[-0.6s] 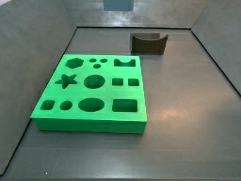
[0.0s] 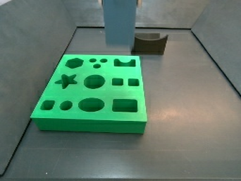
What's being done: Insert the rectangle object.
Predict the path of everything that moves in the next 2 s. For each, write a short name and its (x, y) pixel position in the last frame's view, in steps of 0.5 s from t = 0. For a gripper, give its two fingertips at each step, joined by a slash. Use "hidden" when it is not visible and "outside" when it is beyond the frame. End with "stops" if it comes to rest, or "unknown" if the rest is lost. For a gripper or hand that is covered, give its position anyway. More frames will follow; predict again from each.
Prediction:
blue rectangular block: (120, 18) (119, 48) (117, 79) (128, 84) (124, 89)
robot gripper: (102, 8)/(137, 8) (101, 42)/(136, 44) (100, 77)/(134, 79) (111, 85)/(144, 86) (107, 90)/(139, 92)

